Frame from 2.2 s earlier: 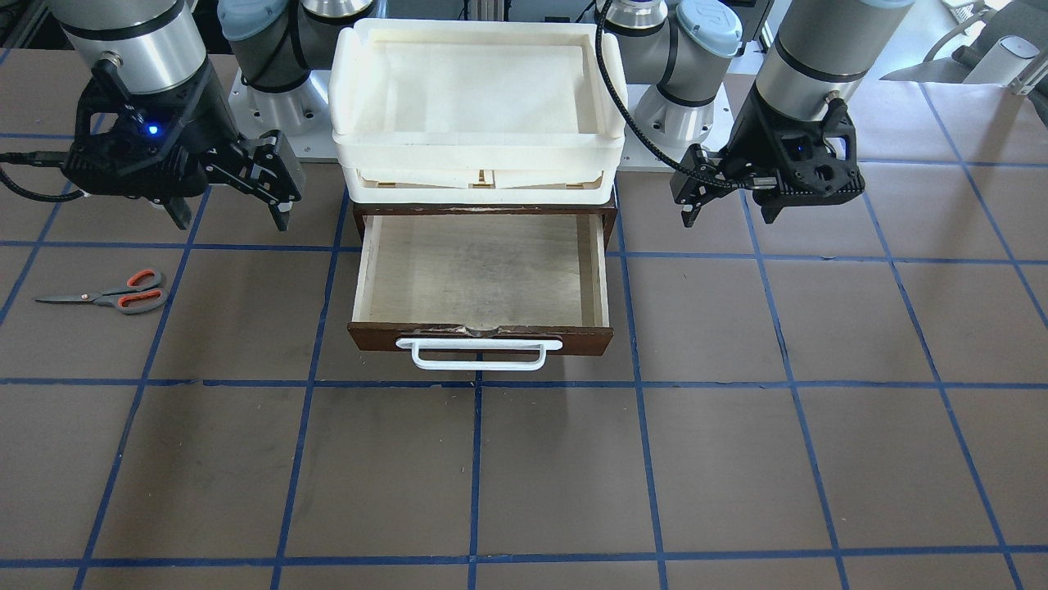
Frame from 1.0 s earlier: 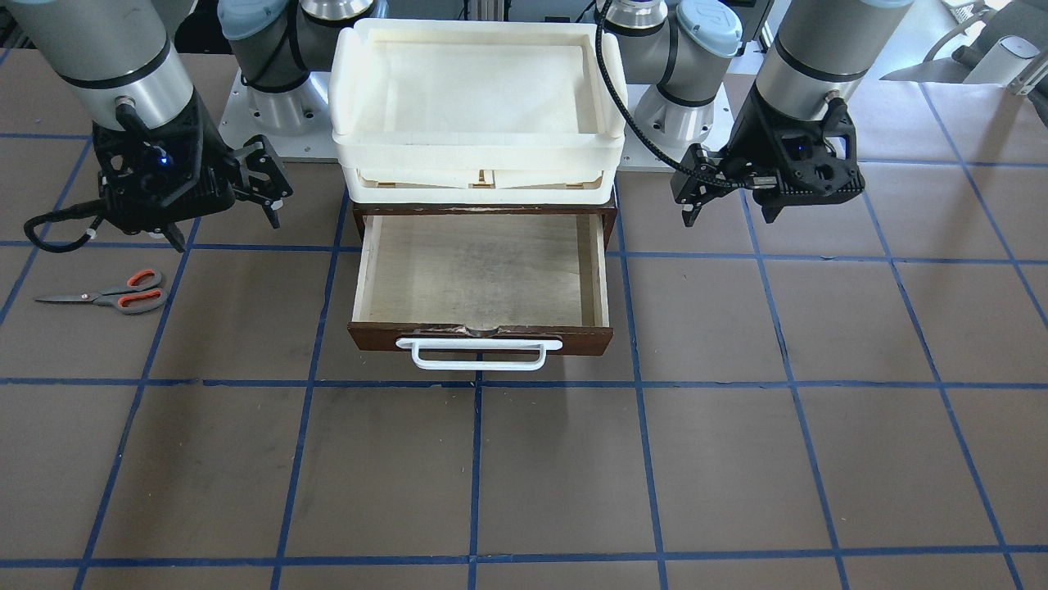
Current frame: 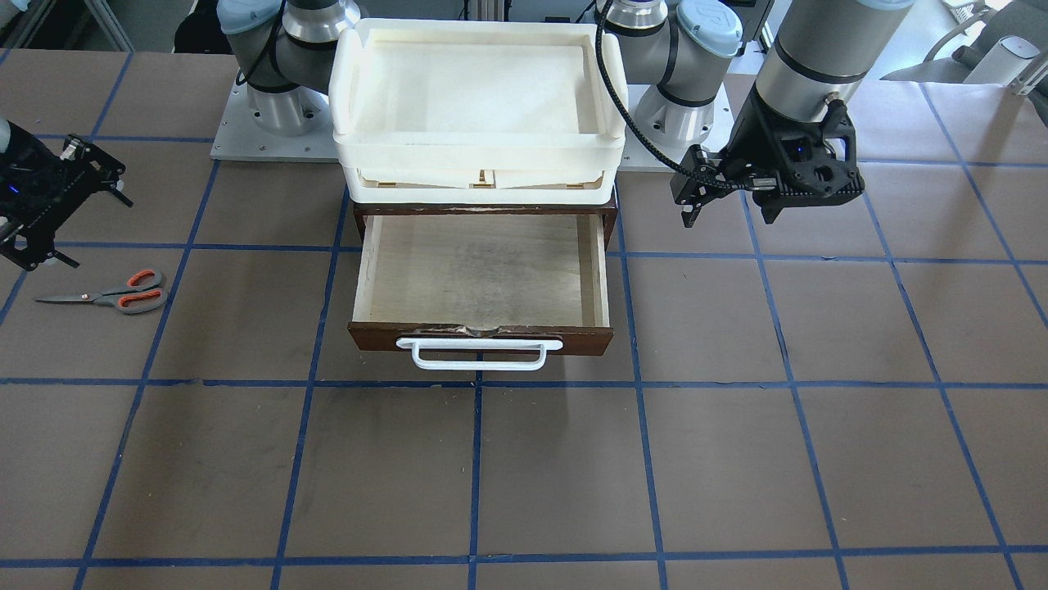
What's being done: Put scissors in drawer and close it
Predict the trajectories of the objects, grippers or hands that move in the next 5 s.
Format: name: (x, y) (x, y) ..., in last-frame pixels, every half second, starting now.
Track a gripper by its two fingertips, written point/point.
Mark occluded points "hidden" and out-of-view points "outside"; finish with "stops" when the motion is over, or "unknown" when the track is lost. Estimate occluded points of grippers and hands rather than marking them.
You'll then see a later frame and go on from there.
orange and grey scissors: (111, 295) (111, 295) (111, 295) (111, 295) (111, 295) (111, 295) (105, 296) (99, 296) (90, 295) (77, 289) (64, 284)
robot's right gripper: (127, 208)/(77, 262) (108, 233)/(79, 284) (104, 262)/(85, 311) (108, 274)/(96, 321) (109, 279)/(100, 322) (109, 283)/(102, 316) (108, 291)/(104, 310) (105, 293)/(101, 309) (73, 299)/(68, 315) (26, 292)/(18, 310) (21, 283)/(10, 304)

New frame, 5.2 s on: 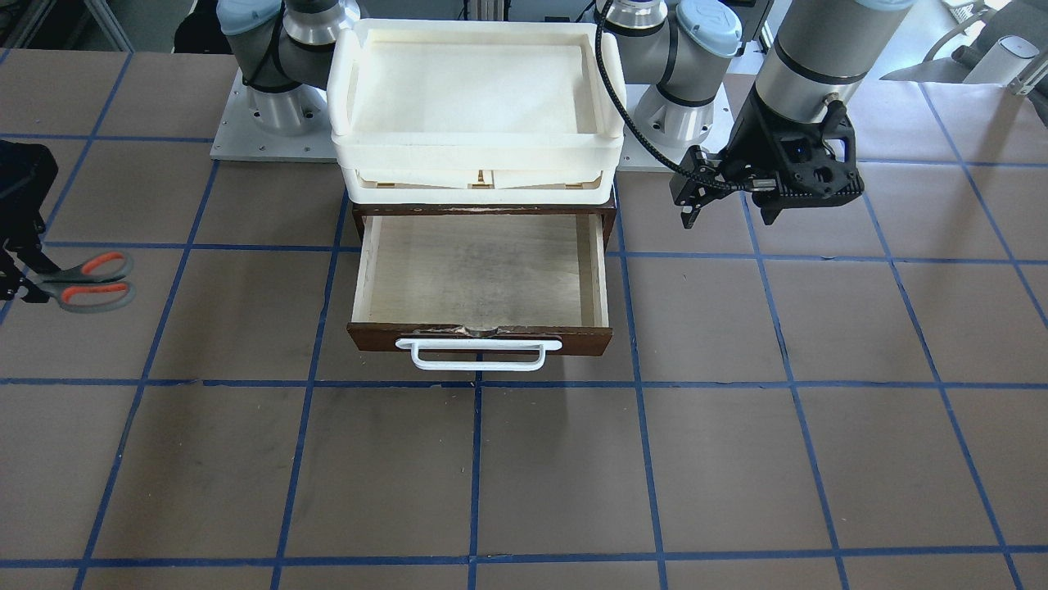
orange and grey scissors: (59, 282) (225, 271) (343, 264) (434, 260) (486, 261) (493, 267) (493, 270) (500, 275) (503, 282) stops
robot's right gripper: (53, 277)/(42, 299) (212, 262)/(204, 284) (361, 251)/(358, 272) (456, 247)/(456, 267) (483, 257)/(483, 277) (486, 265)/(487, 284) (486, 267)/(486, 286) (492, 271)/(492, 290) (496, 272)/(497, 292) (498, 247)/(497, 303) (489, 230)/(474, 287)

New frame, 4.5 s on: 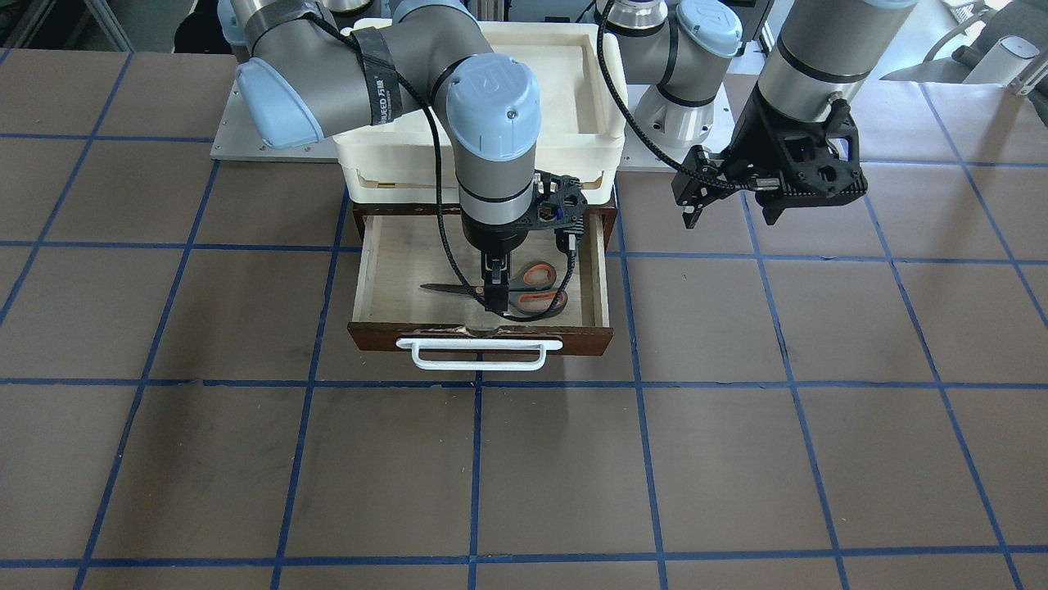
robot's left gripper: (763, 220)/(690, 223) (769, 225)/(696, 229) (769, 238)/(696, 243) (746, 289)/(671, 293) (670, 345)/(596, 351) (598, 369)/(530, 384) (569, 384)/(504, 400) (560, 372)/(497, 388) (555, 365)/(492, 380) (556, 353)/(492, 369) (558, 341)/(495, 357)
robot's right gripper: (498, 247)/(497, 303) (490, 230)/(475, 287) (424, 204)/(382, 257) (335, 183)/(261, 227) (329, 178)/(239, 204) (332, 152)/(242, 166) (333, 145)/(246, 148) (331, 147)/(244, 149) (312, 169)/(226, 168) (296, 182)/(208, 179) (285, 205)/(194, 202)

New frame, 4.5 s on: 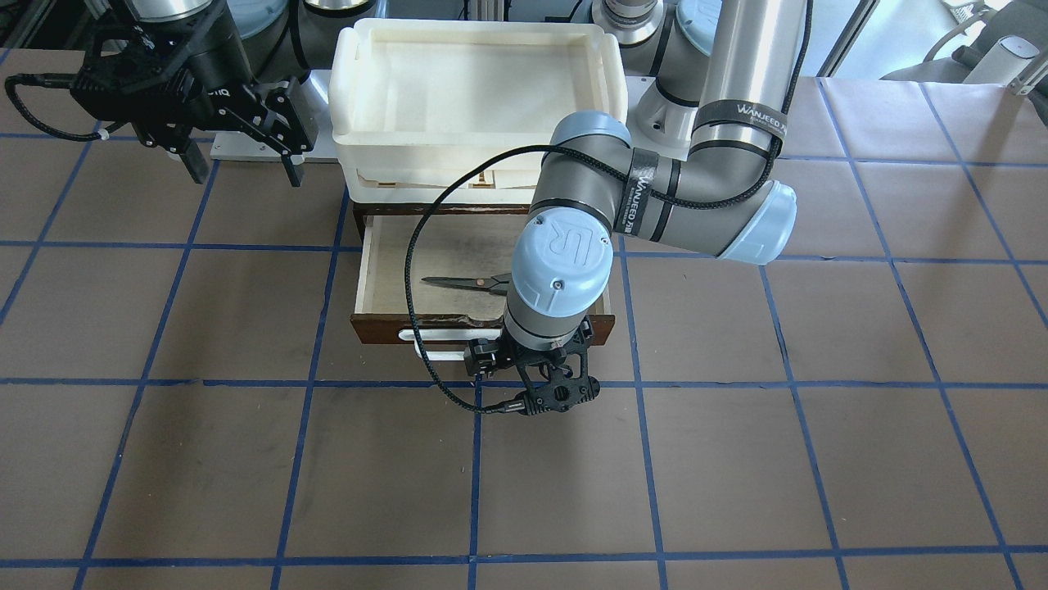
orange and grey scissors: (506, 284) (508, 275) (510, 265) (511, 256) (511, 244) (511, 236) hidden hidden hidden hidden hidden
wooden drawer with white handle: (483, 277) (485, 268) (487, 259) (488, 249) (487, 237) (486, 226) (485, 215) (485, 205) (485, 198) stops
robot's left gripper: (555, 354)/(492, 369) (558, 341)/(495, 357) (561, 330)/(499, 345) (563, 317)/(502, 333) (565, 303)/(504, 319) (564, 292)/(504, 307) (569, 274)/(508, 290) (572, 262)/(511, 278) (576, 247)/(516, 263) (578, 243)/(518, 259) (591, 256)/(529, 274)
robot's right gripper: (296, 182)/(209, 179) (285, 205)/(194, 202) stops

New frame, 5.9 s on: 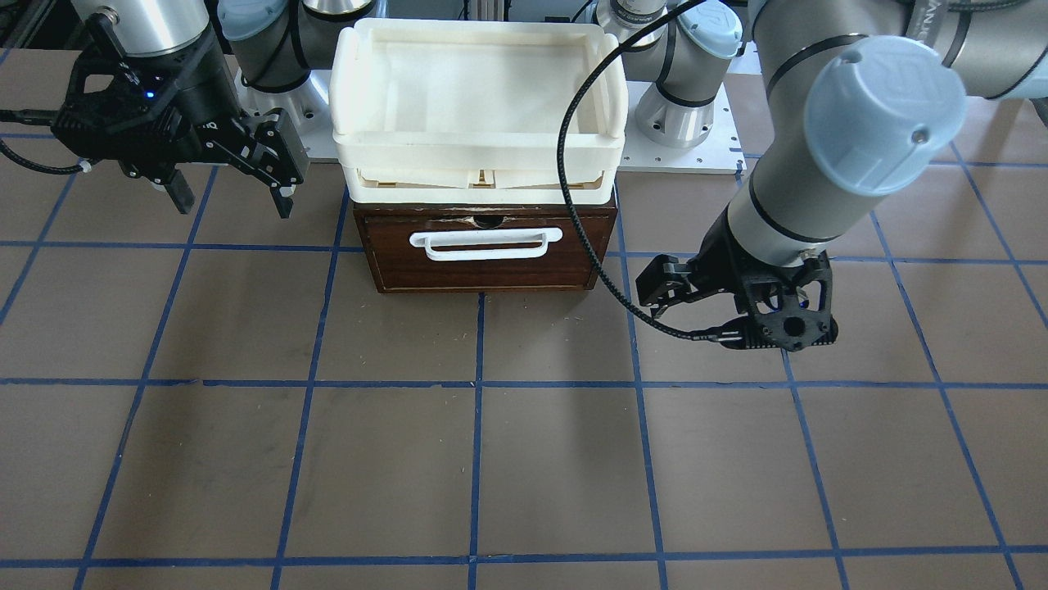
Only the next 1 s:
robot's left gripper: (730, 304)/(653, 309) (786, 286)/(702, 286) (777, 269)/(695, 270)

